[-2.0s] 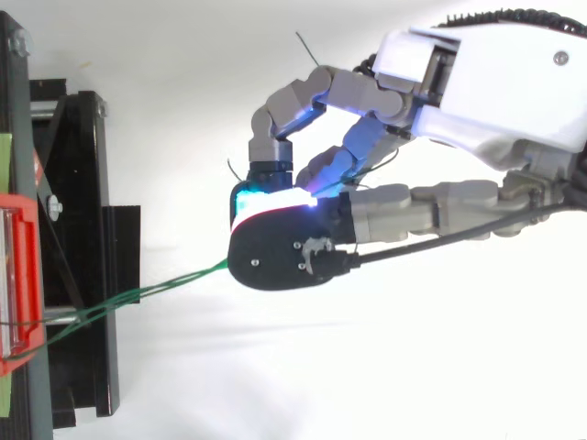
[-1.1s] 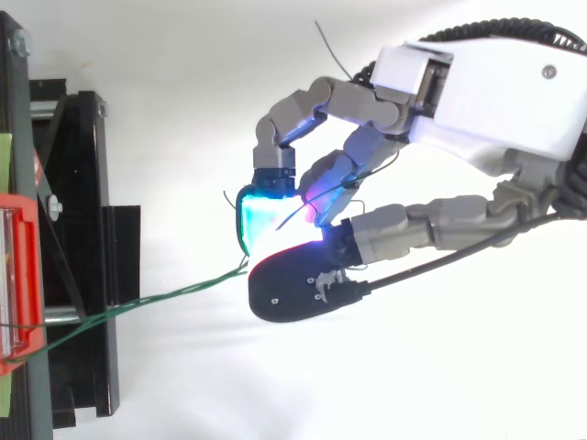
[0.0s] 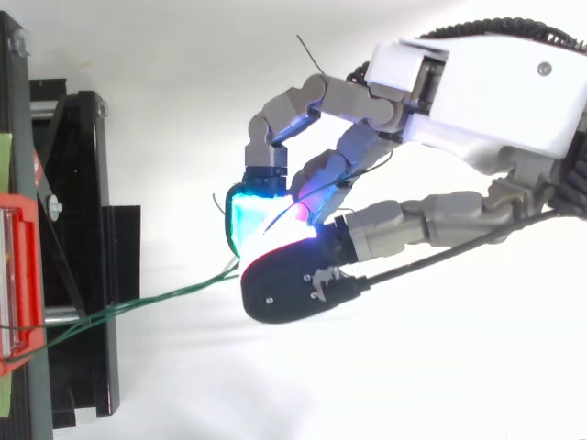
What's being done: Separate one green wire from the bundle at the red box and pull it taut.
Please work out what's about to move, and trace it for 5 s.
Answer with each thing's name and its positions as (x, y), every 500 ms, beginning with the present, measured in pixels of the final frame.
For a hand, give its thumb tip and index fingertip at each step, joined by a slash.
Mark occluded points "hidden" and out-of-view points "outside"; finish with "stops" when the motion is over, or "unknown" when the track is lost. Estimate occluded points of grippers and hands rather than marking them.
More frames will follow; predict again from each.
green wire bundle: (205, 284) (201, 280) (198, 267) (197, 252) (194, 239) (198, 201) (204, 200) (224, 170) (218, 180) (210, 192) (211, 197)
robot hand: (245, 279)/(254, 262) (233, 259)/(249, 253) (233, 243)/(249, 235) (235, 228)/(251, 214) (233, 215)/(248, 196) (249, 171)/(265, 139) (270, 167)/(287, 137) (299, 123)/(312, 113) (295, 131)/(297, 132) (285, 146)/(281, 152) (292, 151)/(282, 161)

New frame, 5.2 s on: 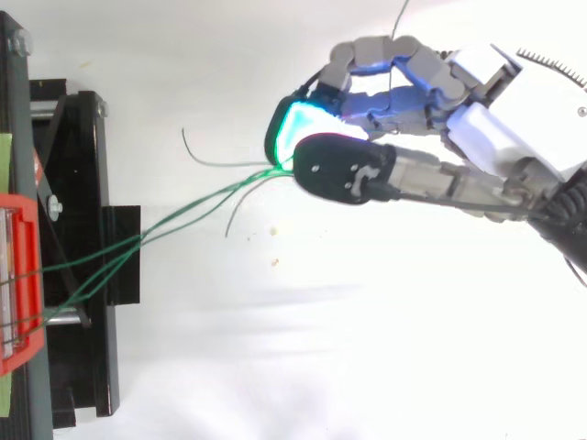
green wire bundle: (211, 200) (241, 172) (212, 282) (201, 297) (211, 250) (244, 173) (261, 154) (249, 180) (237, 217) (237, 222) (237, 224)
robot hand: (298, 153)/(283, 166) (371, 130)/(345, 149) (292, 268)/(280, 262) (271, 284)/(267, 263) (282, 228)/(287, 200) (333, 146)/(351, 116) (369, 133)/(394, 100) (350, 157)/(362, 135) (333, 189)/(330, 183) (332, 194)/(328, 188) (332, 196)/(327, 190)

